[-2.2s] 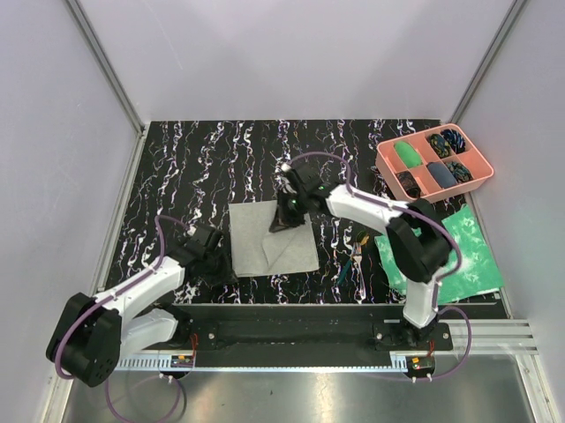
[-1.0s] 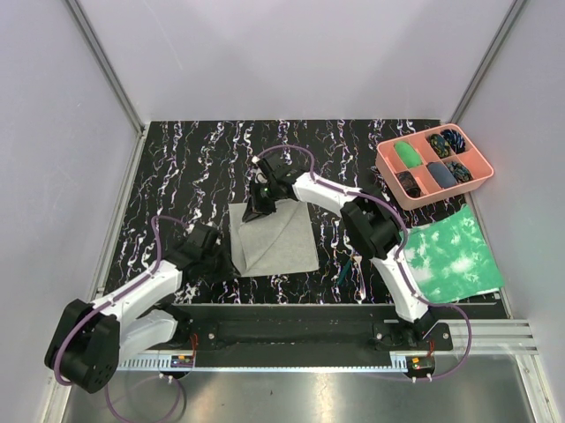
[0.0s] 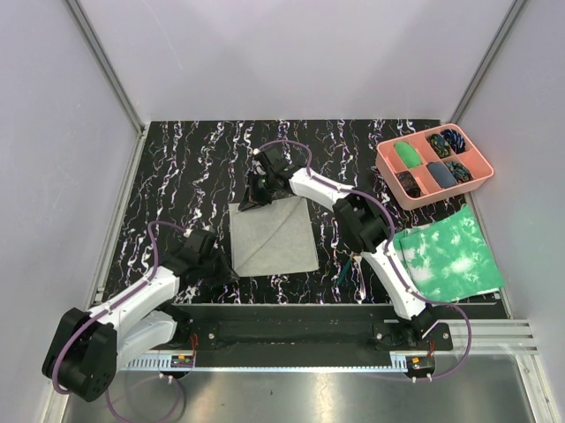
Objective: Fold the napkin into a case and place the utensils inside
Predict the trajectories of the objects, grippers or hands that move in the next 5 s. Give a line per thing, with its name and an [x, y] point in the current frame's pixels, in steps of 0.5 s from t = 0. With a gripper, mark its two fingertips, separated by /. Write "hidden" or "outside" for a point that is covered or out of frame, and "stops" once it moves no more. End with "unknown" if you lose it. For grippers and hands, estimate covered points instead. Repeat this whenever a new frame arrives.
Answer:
robot's left gripper: [235, 279]/[237, 277] [235, 279]/[238, 277] [238, 258]/[241, 256] [239, 259]/[243, 257] [238, 261]/[241, 259] [238, 259]/[242, 257] [243, 254]/[247, 252] [243, 261]/[247, 258] stops
robot's right gripper: [241, 210]/[241, 210] [239, 212]/[239, 212] [237, 213]/[237, 213] [237, 213]/[238, 213] [233, 208]/[234, 208] [235, 210]/[244, 213] [272, 200]/[283, 203] [298, 206]/[302, 207] [300, 199]/[309, 203] stops

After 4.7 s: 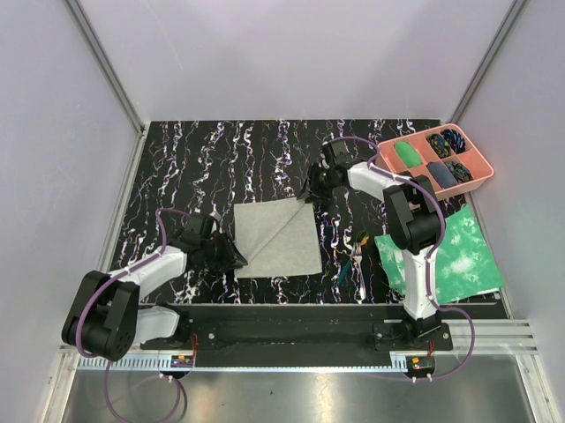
grey napkin: [276, 239] [276, 239] [277, 239] [279, 240] [280, 241] [281, 241] [281, 241] [283, 241] [285, 241] [287, 237] [288, 233]
robot's left gripper: [242, 264]/[246, 262] [242, 265]/[246, 262] [242, 264]/[247, 262] [243, 264]/[247, 262] [243, 264]/[247, 262] [242, 264]/[247, 261] [241, 270]/[245, 268] [238, 268]/[248, 262] [241, 259]/[250, 254] [247, 274]/[255, 269] [217, 236]/[231, 223]
robot's right gripper: [299, 198]/[306, 201] [301, 202]/[304, 203] [302, 203]/[307, 205] [305, 206]/[308, 207] [312, 207]/[312, 207] [316, 209]/[316, 209] [314, 209]/[316, 209] [304, 205]/[319, 210] [310, 210]/[329, 215] [300, 217]/[316, 220] [299, 210]/[326, 207]

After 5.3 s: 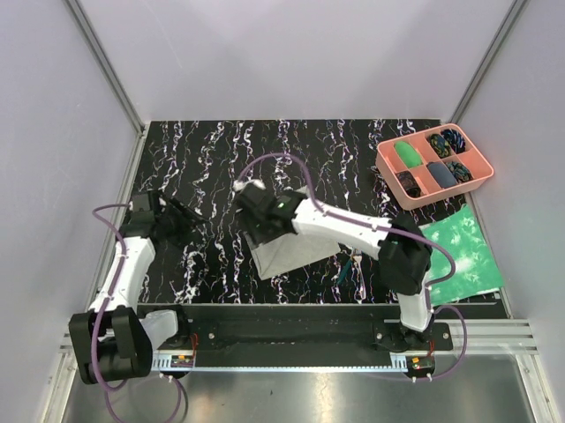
robot's left gripper: [198, 235]/[208, 220] [201, 238]/[210, 224] [202, 239]/[210, 225] [203, 243]/[213, 226] [204, 242]/[215, 225] [205, 242]/[215, 225] [205, 244]/[216, 227] [222, 241]/[234, 226] [237, 237]/[248, 222] [240, 227]/[249, 213] [243, 220]/[248, 212]
robot's right gripper: [255, 242]/[271, 234] [251, 263]/[262, 256] [254, 270]/[264, 263] [258, 276]/[268, 269] [260, 275]/[274, 264] [259, 273]/[270, 265] [262, 272]/[268, 268] [264, 268]/[264, 268] [267, 265]/[267, 265] [265, 256]/[265, 256] [266, 255]/[266, 255]

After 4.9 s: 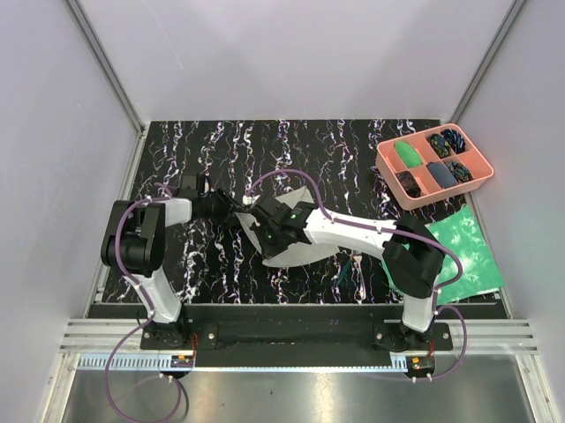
grey napkin: [288, 229] [287, 229] [202, 227] [173, 224] [223, 238] [237, 245] [237, 245] [237, 245] [237, 245] [239, 245] [261, 240]
robot's left gripper: [242, 221]/[248, 212] [243, 215]/[243, 215] [173, 185]/[173, 185] [205, 177]/[205, 177] [262, 205]/[262, 205] [274, 187]/[288, 182] [254, 225]/[266, 223] [222, 233]/[236, 227] [211, 230]/[224, 221] [214, 234]/[227, 225] [215, 233]/[227, 225]
robot's right gripper: [266, 255]/[266, 255] [263, 254]/[263, 254] [196, 250]/[196, 250] [199, 247]/[199, 247] [258, 265]/[258, 265] [279, 268]/[288, 270] [279, 230]/[295, 233] [280, 242]/[284, 243] [304, 225]/[315, 226] [271, 246]/[284, 248] [296, 235]/[296, 235]

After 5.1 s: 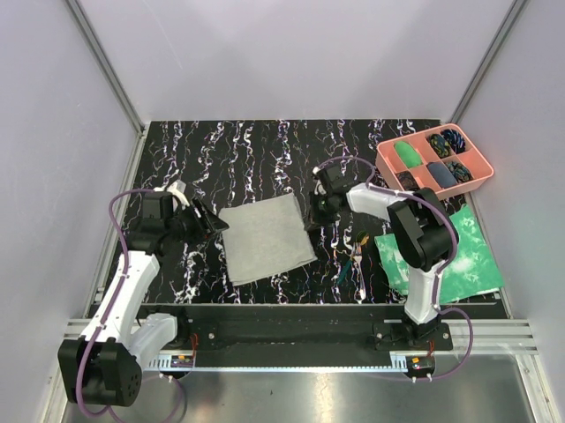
grey napkin: [267, 239] [270, 238] [274, 237] [274, 237] [275, 237] [275, 243] [278, 241] [277, 242] [277, 243] [275, 242] [272, 242]
robot's left gripper: [215, 233]/[227, 225] [183, 236]/[196, 221] [160, 238]/[176, 221] [156, 245]/[175, 224] [156, 246]/[176, 225] [195, 236]/[213, 220] [217, 231]/[231, 215] [225, 227]/[234, 214] [230, 220]/[231, 220] stops
robot's right gripper: [307, 229]/[307, 229] [265, 215]/[286, 210] [231, 243]/[247, 236] [233, 251]/[244, 245] [241, 245]/[241, 245] [246, 250]/[246, 250] [248, 241]/[248, 241] [247, 241]/[247, 241] [250, 243]/[250, 243] [241, 273]/[255, 265] [246, 288]/[259, 279]

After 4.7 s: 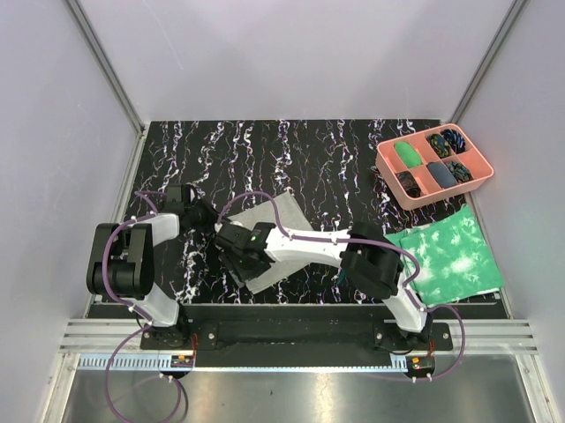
grey napkin: [273, 241] [271, 242] [270, 246] [272, 245] [277, 242] [280, 241] [281, 241] [283, 237] stops
robot's left gripper: [231, 222]/[231, 222] [230, 223]/[230, 223] [229, 224]/[229, 224] [226, 217]/[226, 217] [243, 212]/[243, 211] [256, 211]/[256, 211] [257, 213]/[257, 213] [260, 210]/[260, 210] [258, 209]/[262, 207] [256, 200]/[269, 193] [258, 205]/[258, 205]
robot's right gripper: [241, 284]/[256, 275] [248, 287]/[259, 279] [254, 282]/[254, 282] [254, 280]/[254, 280] [271, 272]/[271, 272] [284, 269]/[284, 269] [288, 270]/[288, 270] [290, 265]/[298, 265] [290, 259]/[302, 257] [295, 259]/[299, 258] [296, 258]/[296, 258]

